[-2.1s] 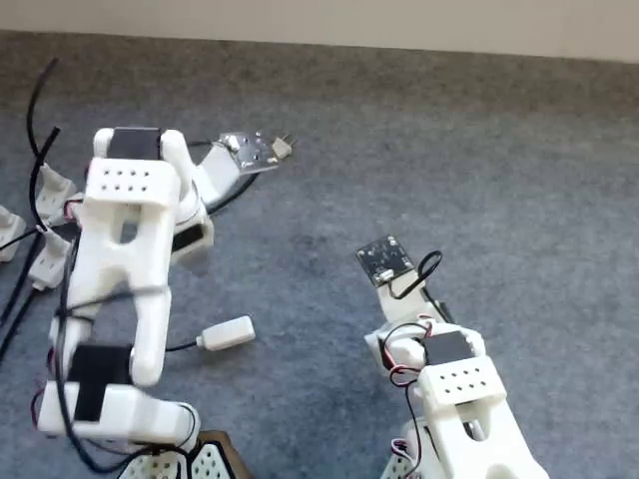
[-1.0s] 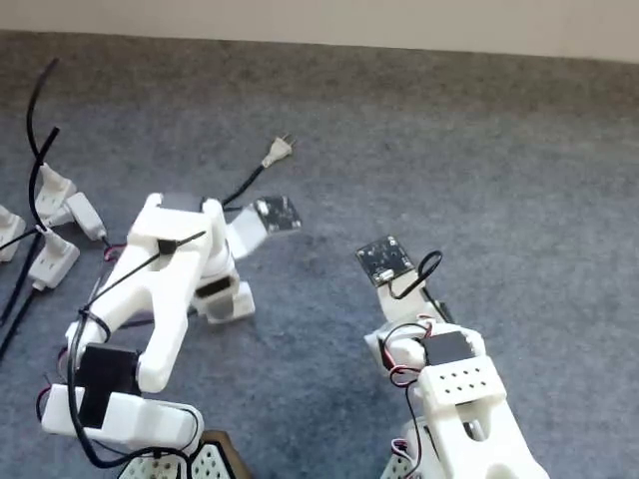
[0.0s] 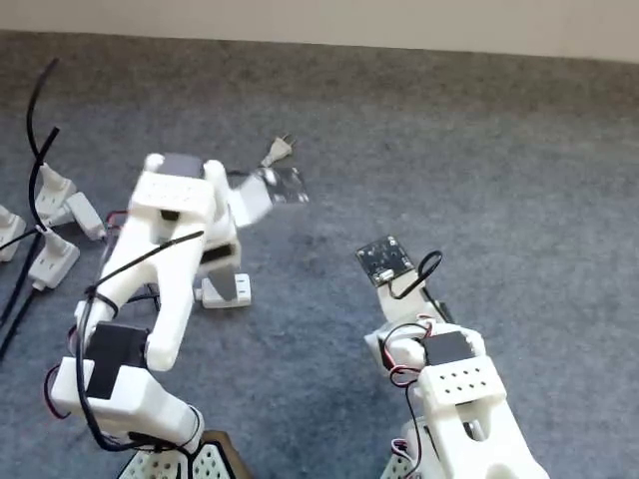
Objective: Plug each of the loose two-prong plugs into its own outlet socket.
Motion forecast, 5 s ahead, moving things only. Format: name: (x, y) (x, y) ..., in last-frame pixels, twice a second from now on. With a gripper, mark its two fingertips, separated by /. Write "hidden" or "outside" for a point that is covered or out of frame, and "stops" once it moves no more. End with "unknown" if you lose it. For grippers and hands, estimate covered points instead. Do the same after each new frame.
white outlet socket: (225, 290) (232, 299) (239, 307) (278, 328) stops
white two-prong plug: (278, 151) (278, 151) (278, 151) (278, 151) (278, 151) (278, 151) (278, 151) (253, 146) (360, 186) hidden (394, 325)
left gripper: (231, 301)/(219, 274) (236, 315)/(229, 285) (242, 328)/(239, 296) (282, 350)/(282, 316) (275, 321)/(260, 284) (256, 273)/(222, 236) (241, 237)/(203, 205) (219, 200)/(208, 190) (313, 228)/(308, 215) (345, 325)/(346, 310) (337, 380)/(346, 355)
right gripper: (385, 340)/(399, 333) (385, 340)/(399, 333) (385, 340)/(399, 333) (385, 340)/(399, 333) (385, 340)/(399, 333) (385, 340)/(399, 333) (385, 340)/(399, 333) (385, 340)/(399, 333) (463, 336)/(479, 336) (472, 351)/(488, 352) (472, 351)/(488, 352)

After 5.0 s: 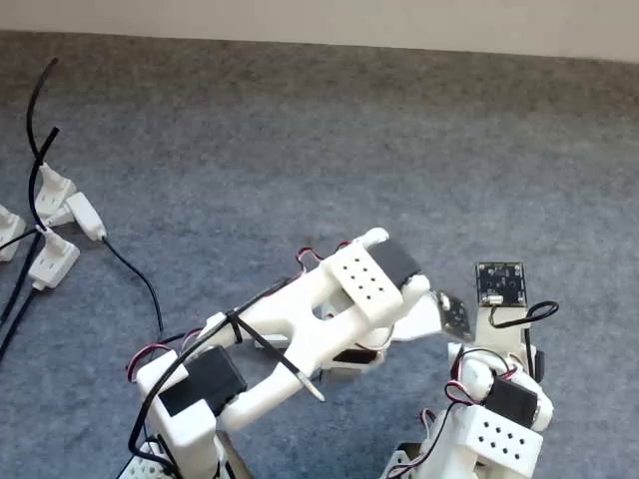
white outlet socket: (279, 331) (279, 331) (279, 331) (279, 331) (279, 331) (279, 331) (278, 326) (274, 304) (275, 308) (276, 313) (280, 332)
white two-prong plug: (394, 325) (394, 325) (394, 325) (394, 325) (394, 325) (397, 328) (400, 328) (400, 315) (382, 307) (379, 284) (364, 298)
left gripper: (337, 380)/(346, 355) (295, 292)/(264, 253) (215, 304)/(162, 270) (185, 310)/(124, 280) (188, 309)/(125, 282) (189, 307)/(126, 282) (189, 308)/(126, 282) (190, 305)/(129, 277) (207, 286)/(151, 256) (258, 297)/(211, 261) (266, 332)/(221, 293)
right gripper: (472, 351)/(488, 352) (467, 345)/(485, 344) (411, 335)/(420, 311) (392, 341)/(388, 305) (399, 345)/(387, 313) (402, 343)/(392, 317) (403, 339)/(397, 317) (397, 326)/(402, 304) (376, 316)/(388, 298) (369, 287)/(388, 278) (355, 301)/(373, 292)

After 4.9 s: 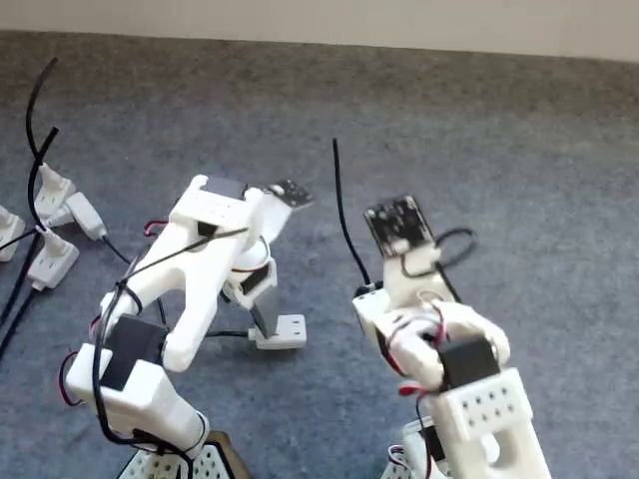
white two-prong plug: (375, 304) (321, 272) (270, 276) (253, 288) (270, 279) (274, 281) (292, 295) (304, 303) (311, 309) stops
left gripper: (270, 337)/(229, 296) (253, 309)/(192, 281) (250, 305)/(176, 280) (255, 312)/(178, 282) (264, 310)/(188, 276) (273, 316)/(198, 270) (264, 295)/(184, 270) (248, 281)/(166, 267) (239, 273)/(156, 265) stops
right gripper: (365, 307)/(384, 298) (311, 276)/(330, 265) (261, 281)/(279, 268) (244, 293)/(261, 280) (261, 284)/(278, 271) (265, 286)/(282, 274) (283, 300)/(301, 288) (294, 306)/(313, 298) (302, 311)/(322, 304) stops

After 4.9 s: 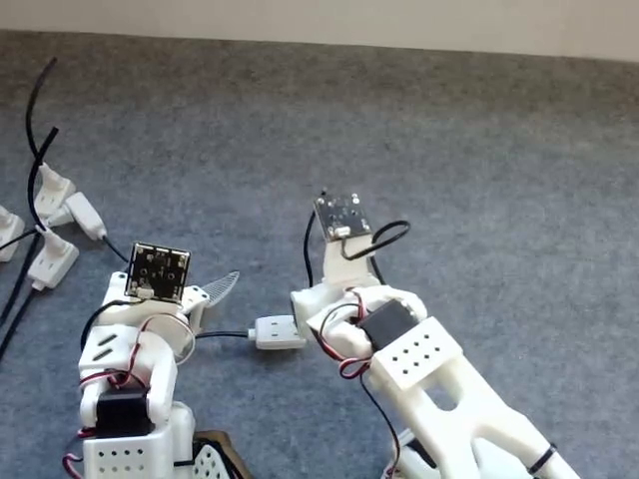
white outlet socket: (280, 332) (278, 334) (278, 334) (278, 338) (279, 340) (278, 344) (278, 346) (278, 344) (280, 341) (291, 334) (285, 350)
white two-prong plug: (316, 310) (309, 312) (305, 313) (303, 321) (305, 325) (304, 324) (304, 322) (304, 318) (304, 310) (318, 302) (310, 325)
right gripper: (306, 312)/(326, 305) (299, 314)/(318, 307) (295, 315)/(315, 308) (294, 323)/(313, 314) (296, 329)/(313, 318) (295, 328)/(313, 317) (295, 327)/(313, 315) (295, 323)/(313, 311) (295, 315)/(313, 303) (309, 306)/(326, 296) (302, 331)/(318, 318)

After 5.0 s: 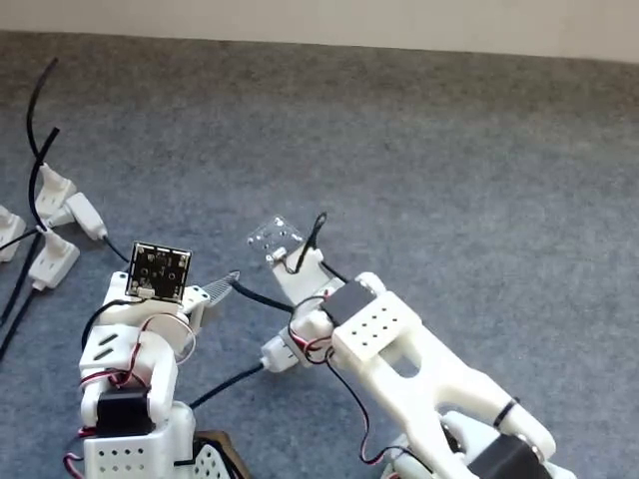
white outlet socket: (285, 350) (278, 347) (277, 347) (277, 343) (278, 341) (278, 340) (281, 343) (287, 340) (293, 341) (302, 346) (317, 351)
white two-prong plug: (310, 325) (300, 315) (299, 315) (298, 311) (298, 306) (301, 307) (308, 314) (315, 312) (323, 317) (335, 307) (352, 266)
right gripper: (302, 331)/(318, 318) (293, 322)/(308, 308) (292, 322)/(306, 307) (291, 318)/(305, 303) (291, 313)/(305, 299) (293, 313)/(308, 299) (299, 320)/(316, 307) (307, 316)/(325, 306) (314, 321)/(332, 311) (325, 312)/(344, 302) (343, 271)/(362, 262)

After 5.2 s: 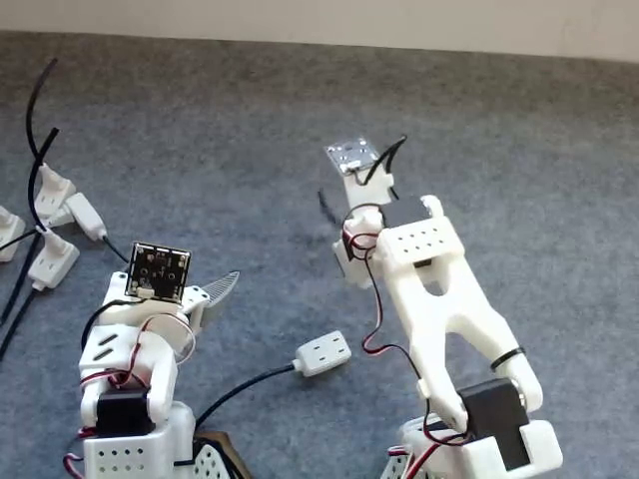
white two-prong plug: (359, 249) (357, 259) (357, 259) (357, 259) (352, 261) (294, 207) (299, 201) (317, 216) (310, 246) (311, 246) (329, 266)
left gripper: (239, 272)/(156, 265) (240, 274)/(157, 266) (245, 278)/(164, 266) (248, 280)/(167, 265) (248, 280)/(167, 265) (245, 277)/(163, 257) (256, 267)/(162, 238) (272, 262)/(169, 223) (293, 277)/(196, 232) (298, 279)/(211, 242) (292, 270)/(204, 238)
right gripper: (349, 254)/(369, 246) (350, 275)/(375, 254) (353, 275)/(359, 243) (350, 272)/(352, 249) (349, 272)/(352, 250) (288, 216)/(301, 199) (291, 209)/(308, 193) (308, 223)/(326, 208) (300, 250)/(319, 239) (300, 248)/(322, 241) (319, 268)/(339, 260)

